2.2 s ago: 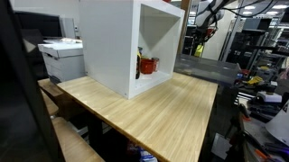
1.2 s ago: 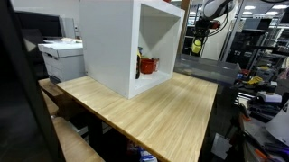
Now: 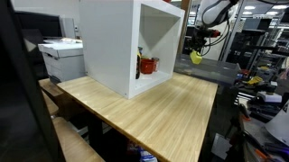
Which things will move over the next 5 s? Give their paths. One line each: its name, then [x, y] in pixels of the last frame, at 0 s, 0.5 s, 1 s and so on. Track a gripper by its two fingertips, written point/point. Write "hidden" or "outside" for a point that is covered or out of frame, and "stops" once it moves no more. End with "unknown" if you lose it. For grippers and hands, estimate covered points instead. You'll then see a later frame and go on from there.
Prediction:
yellow bottle with white cap: [196, 56] [197, 57] [193, 64] [190, 76] [190, 84] stops
gripper: [195, 52]/[191, 52] [197, 52]/[193, 52] [198, 52]/[192, 52] [201, 51]/[190, 51] [201, 54]/[190, 53] [202, 53]/[191, 53] [203, 55]/[193, 56] [201, 56]/[192, 58] [196, 60]/[190, 64] [194, 62]/[193, 68] [193, 63]/[193, 69]

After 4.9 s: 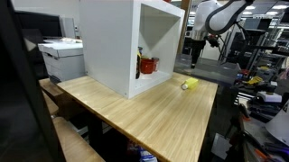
gripper: [193, 63]/[192, 68] [190, 68]/[193, 75] [186, 72]/[194, 81] [180, 75]/[192, 83] [174, 84]/[188, 88] [181, 81]/[194, 85] [190, 85]/[205, 88] [185, 86]/[199, 90] [182, 85]/[196, 89] [184, 86]/[198, 91] [183, 83]/[198, 88]

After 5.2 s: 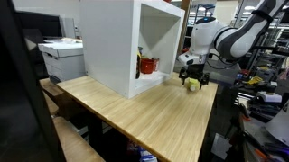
yellow bottle with white cap: [193, 85] [193, 85] [195, 85] [196, 84] [197, 80] [200, 76] [202, 76] [204, 77] [202, 79] [200, 81] [200, 83]
gripper: [184, 84]/[199, 89] [186, 87]/[201, 90] [191, 90]/[199, 92] [196, 91]/[201, 92] [196, 85]/[202, 86] [200, 77]/[206, 77] [204, 71]/[211, 71] [207, 70]/[215, 69] [204, 72]/[211, 71] [204, 74]/[211, 73] [204, 76]/[210, 75]

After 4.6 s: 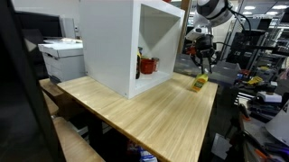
gripper: [204, 74]/[211, 73] [203, 76]/[210, 75] [200, 76]/[210, 74] [190, 70]/[207, 70] [190, 66]/[204, 69] [195, 62]/[206, 65] [198, 59]/[204, 62] [202, 60]/[200, 62] [212, 65]/[205, 67] [212, 70]/[206, 73] [203, 63]/[197, 66]

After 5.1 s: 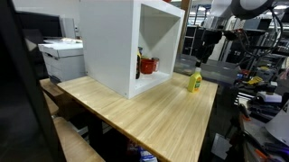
gripper: [204, 64]/[198, 67] [209, 69]/[203, 72] [207, 71]/[199, 74] [205, 72]/[195, 74] [201, 74]/[195, 75] [200, 73]/[194, 74] [199, 73]/[194, 75] [201, 72]/[192, 74] [202, 71]/[191, 73] [200, 71]/[193, 72] [200, 71]/[195, 72]

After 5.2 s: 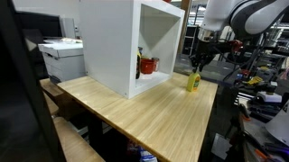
yellow bottle with white cap: [194, 81] [190, 77] [187, 74] [181, 68] [176, 65] [170, 63] [167, 65] [164, 66] [162, 67] [160, 68] [159, 68]
gripper: [199, 71]/[194, 72] [197, 70]/[193, 71] [193, 66]/[189, 68] [188, 58]/[184, 59] [183, 55]/[180, 56] [177, 53]/[173, 54] [173, 55]/[169, 56] [170, 57]/[166, 58] [167, 58]/[164, 59] [166, 58]/[163, 59] [164, 57]/[161, 58]

